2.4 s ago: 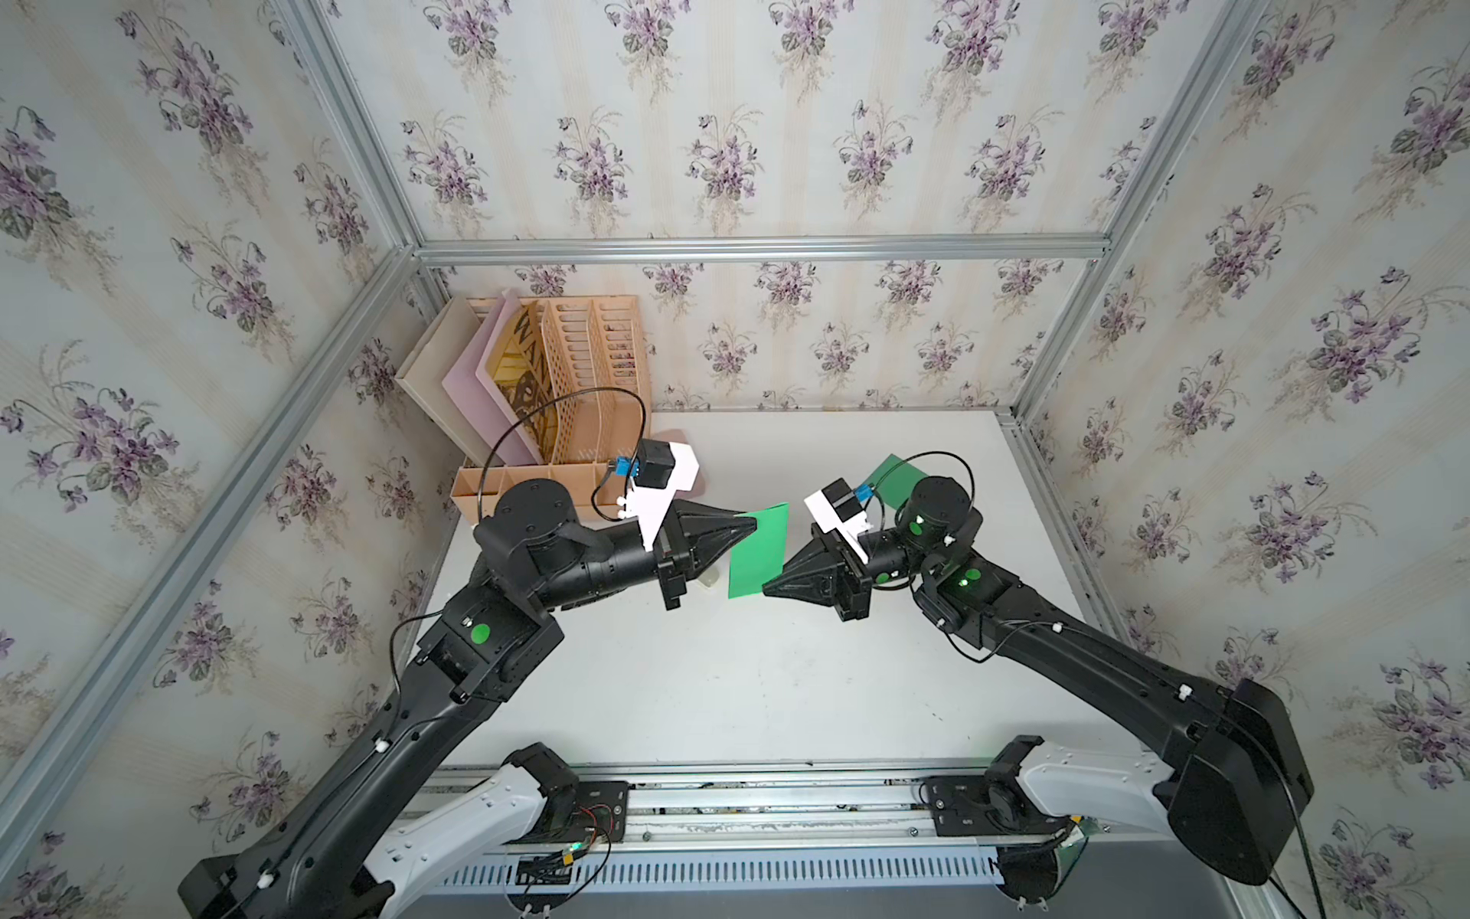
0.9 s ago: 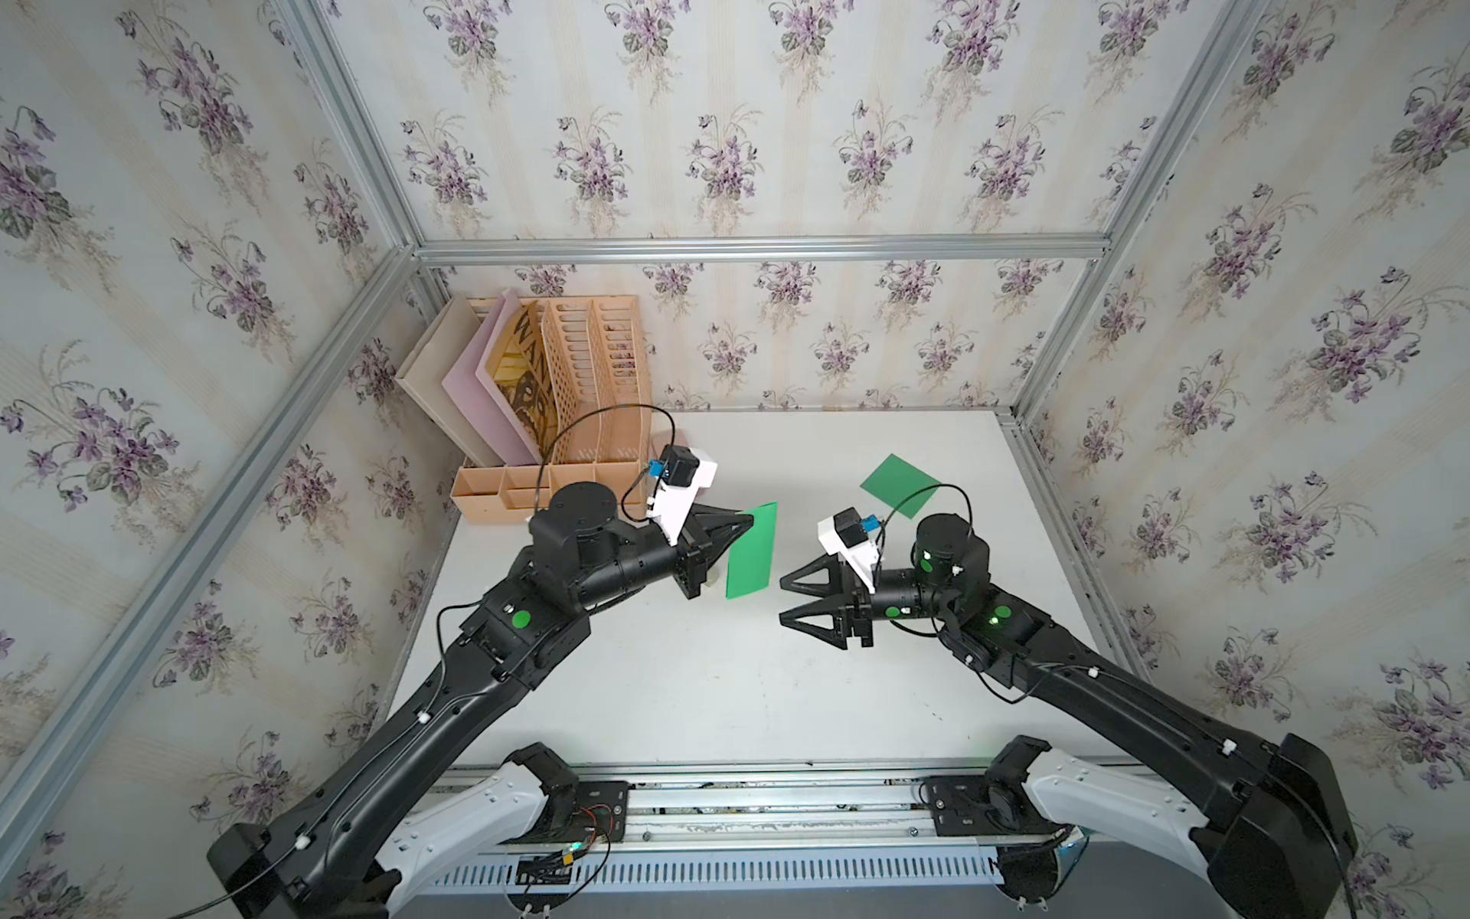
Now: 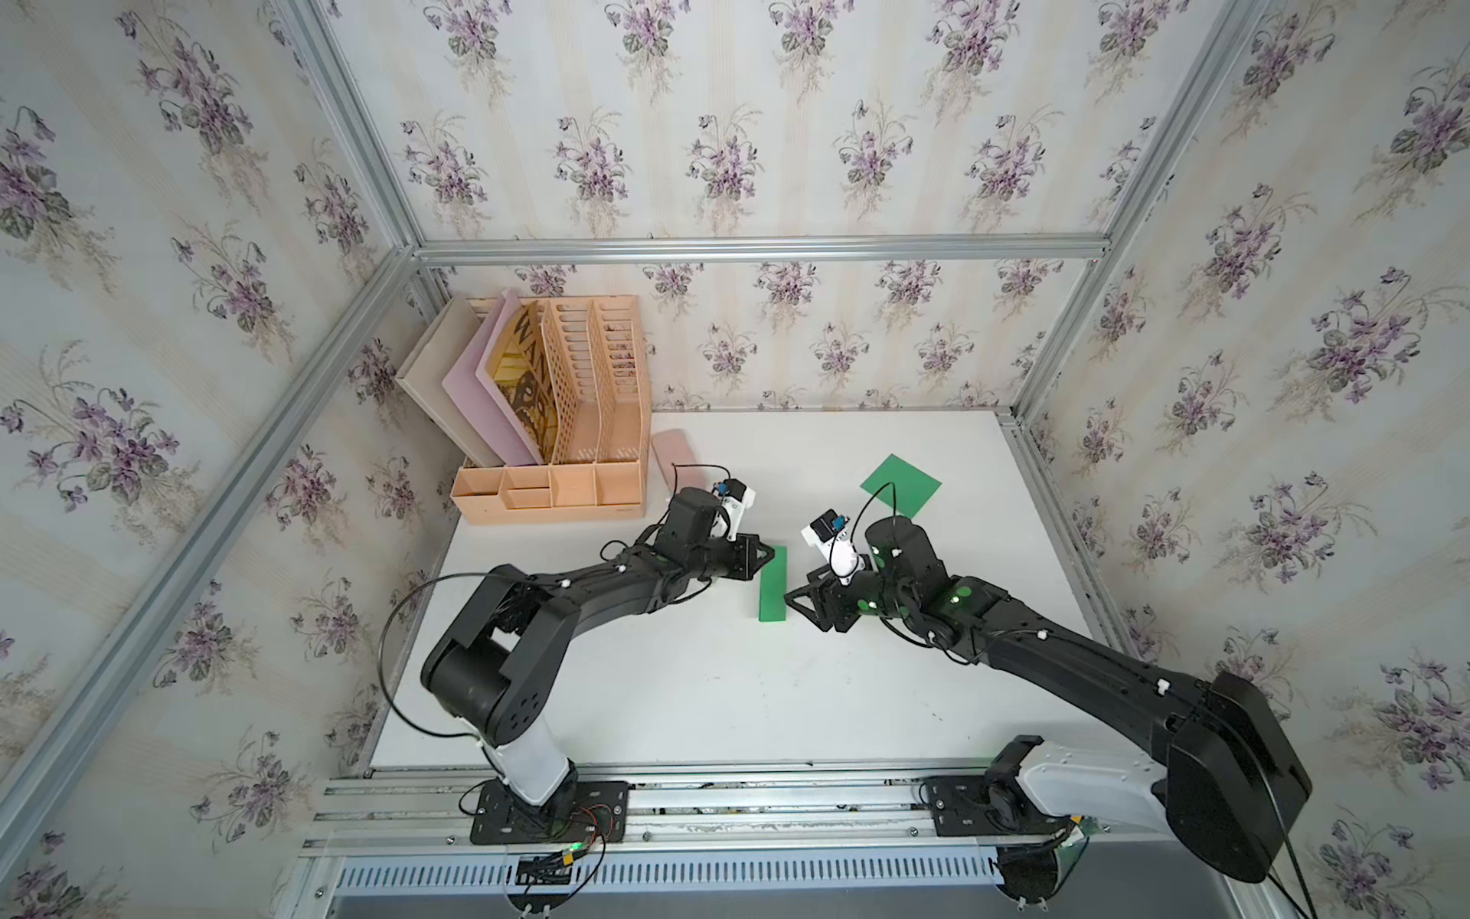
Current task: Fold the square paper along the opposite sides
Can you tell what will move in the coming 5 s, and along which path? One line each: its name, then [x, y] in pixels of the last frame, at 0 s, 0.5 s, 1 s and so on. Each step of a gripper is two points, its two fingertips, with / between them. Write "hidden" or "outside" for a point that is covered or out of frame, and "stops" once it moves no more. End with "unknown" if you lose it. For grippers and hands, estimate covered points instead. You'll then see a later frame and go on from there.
square green paper: [900, 485] [900, 485] [900, 485] [900, 485] [900, 484] [899, 482] [898, 480] [883, 519] [848, 575] [852, 604] [852, 604]
robot's left gripper: [774, 554]/[775, 554] [765, 559]/[766, 559] [751, 559]/[762, 558] [740, 557]/[761, 557] [747, 504]/[778, 506] [785, 523]/[825, 541] [790, 524]/[835, 545] [790, 529]/[836, 549] [773, 582]/[813, 592] [818, 592]/[820, 592] [840, 597]/[840, 597]
robot's right gripper: [787, 597]/[809, 578] [795, 618]/[818, 601] [794, 629]/[817, 612] [794, 631]/[818, 614] [793, 580]/[820, 568] [894, 486]/[895, 486] [899, 483]/[900, 483] [888, 523]/[888, 523] [848, 585]/[849, 585] [853, 598]/[854, 598] [869, 607]/[870, 607]

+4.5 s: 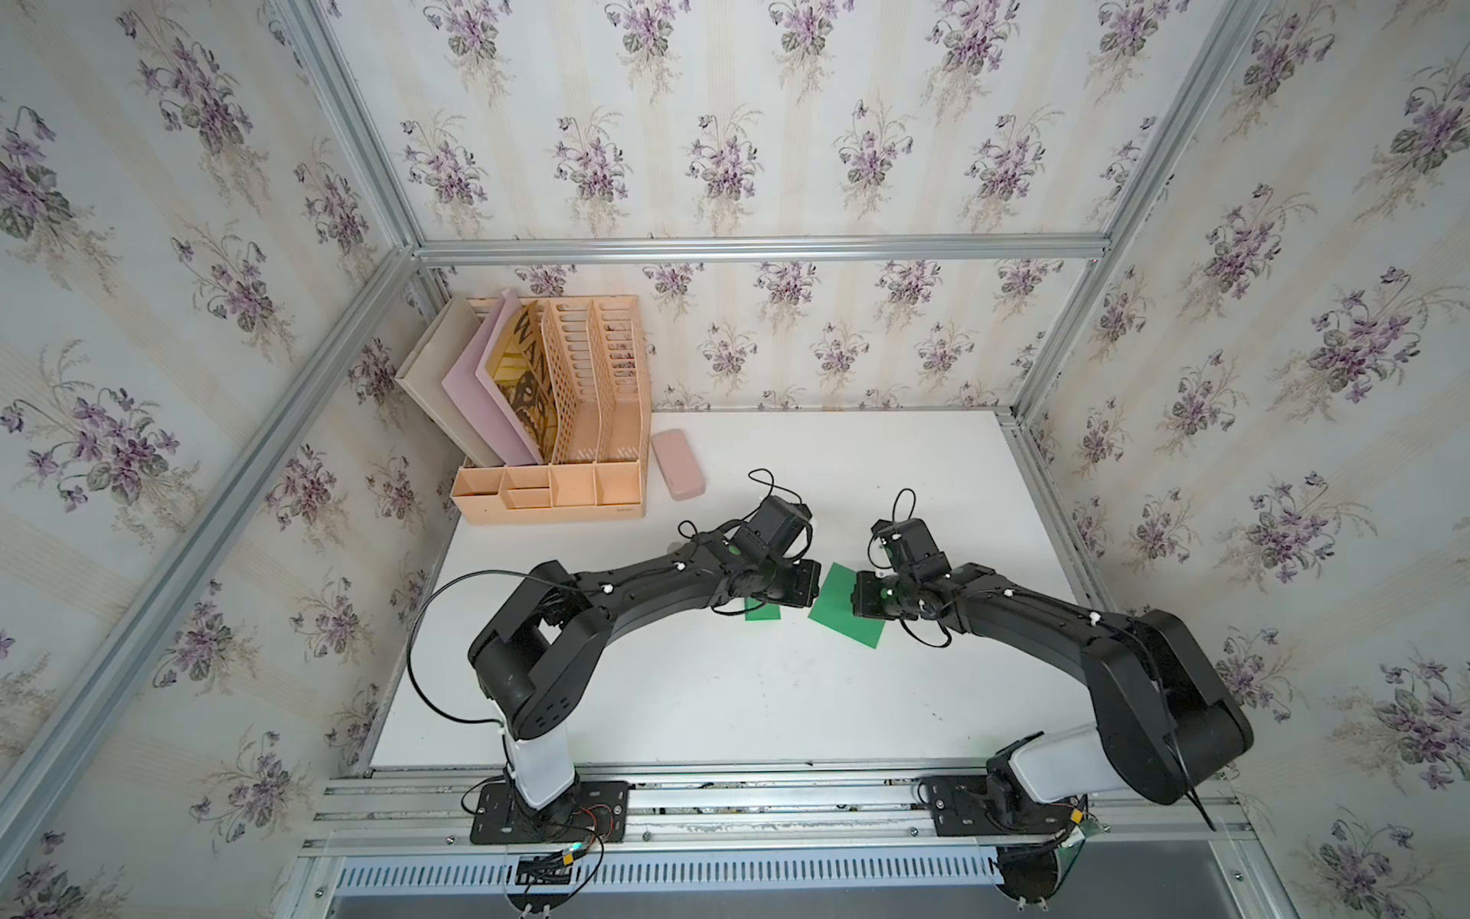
robot's right gripper: [853, 598]/[854, 598] [869, 607]/[870, 607] [879, 602]/[880, 602] [868, 581]/[869, 582] [862, 575]/[886, 580] [857, 594]/[882, 598] [851, 593]/[876, 597] [846, 592]/[877, 597] [851, 593]/[893, 600] [845, 583]/[886, 589] [838, 583]/[878, 589]

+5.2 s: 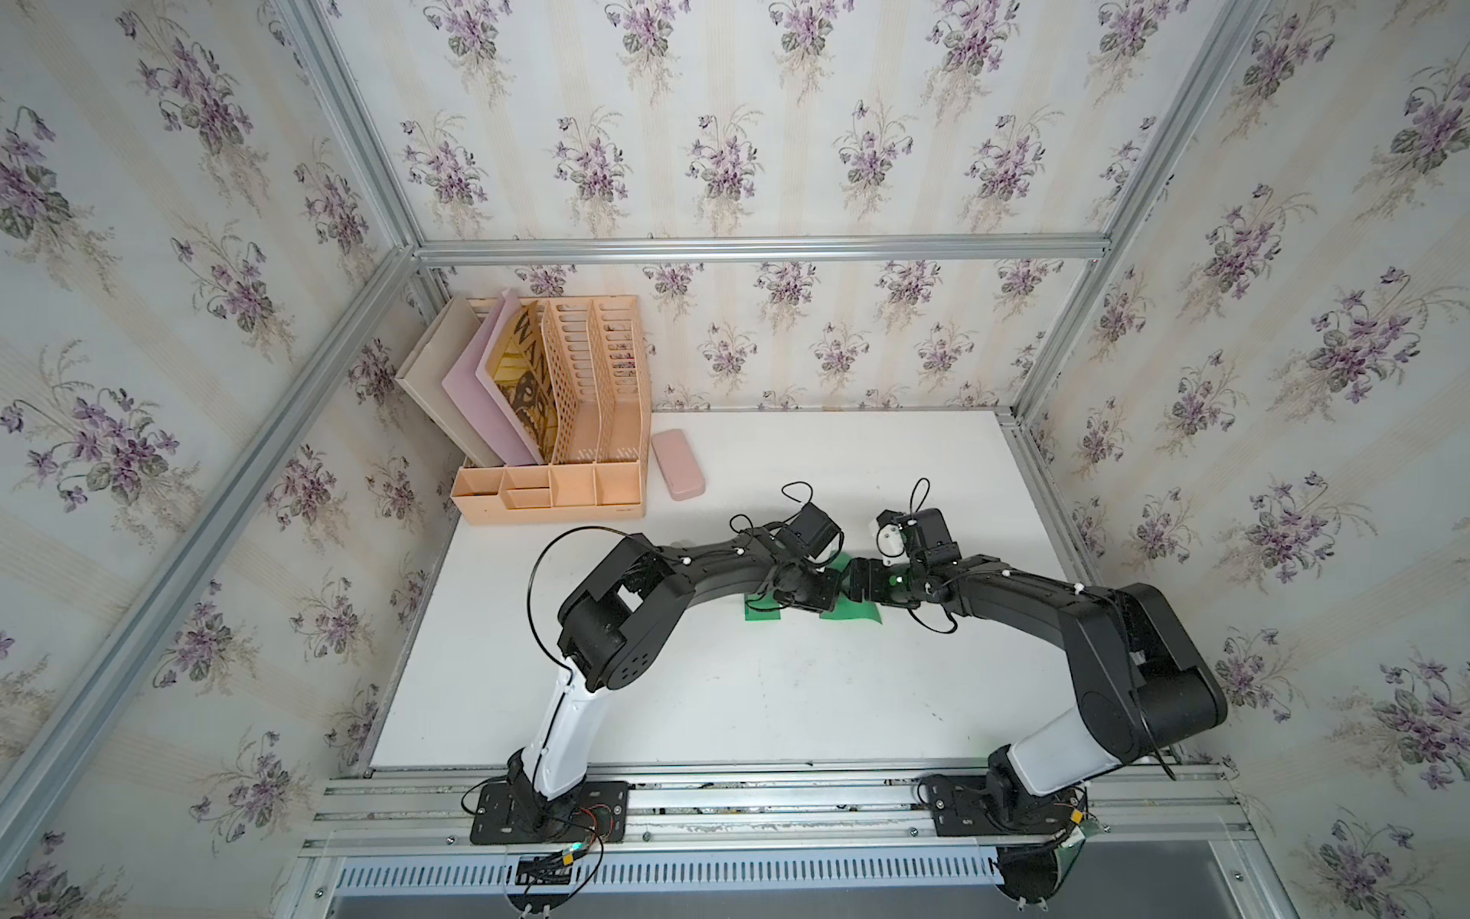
square green paper: [850, 588] [848, 588] [845, 588] [850, 588] [827, 522] [808, 517] [791, 536] [786, 542] [786, 542] [784, 542] [783, 526]
robot's left gripper: [832, 604]/[832, 604] [833, 603]/[833, 603] [831, 602]/[832, 602] [818, 537]/[849, 547] [755, 502]/[798, 531] [757, 514]/[783, 557] [767, 517]/[784, 549] [773, 520]/[784, 541] [775, 525]/[781, 537] [777, 529]/[778, 530] [771, 526]/[771, 527]
robot's right gripper: [837, 587]/[872, 593] [842, 595]/[864, 599] [845, 597]/[859, 600] [848, 591]/[863, 593] [828, 530]/[838, 527] [805, 527]/[806, 515] [794, 550]/[792, 535] [790, 555]/[788, 540] [790, 555]/[787, 541] [790, 555]/[787, 541] [789, 553]/[794, 523]

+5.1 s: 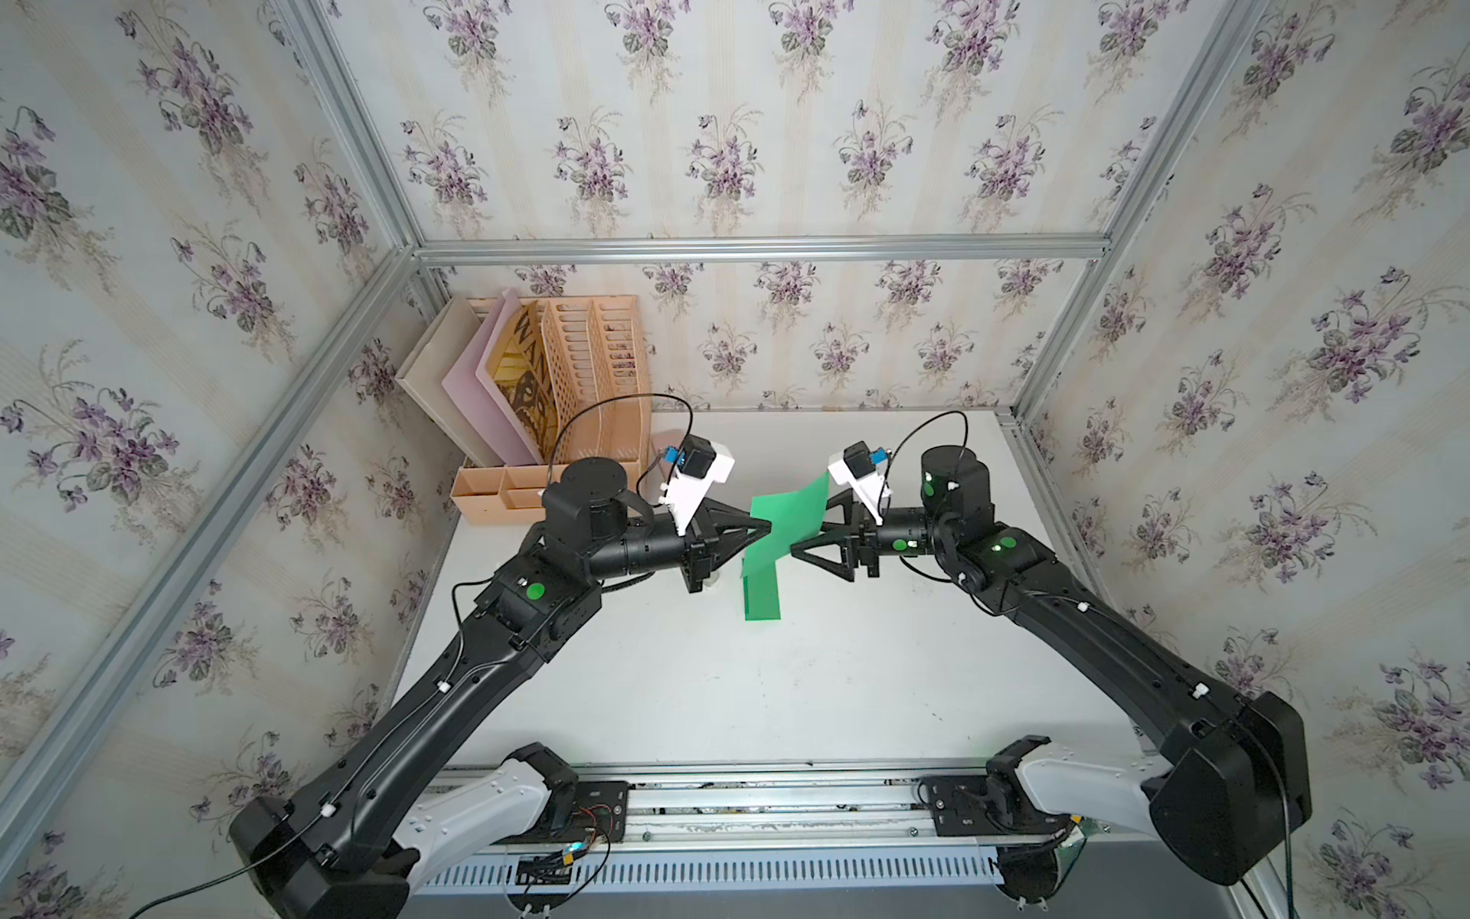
robot's right gripper: [793, 548]/[799, 519] [804, 519]/[808, 496] [823, 545]/[815, 515] [817, 551]/[806, 521] [812, 554]/[801, 523] [812, 559]/[801, 528] [809, 564]/[797, 531] [788, 565]/[775, 532] [774, 570]/[762, 541] [767, 564]/[759, 546] [764, 559]/[759, 546]

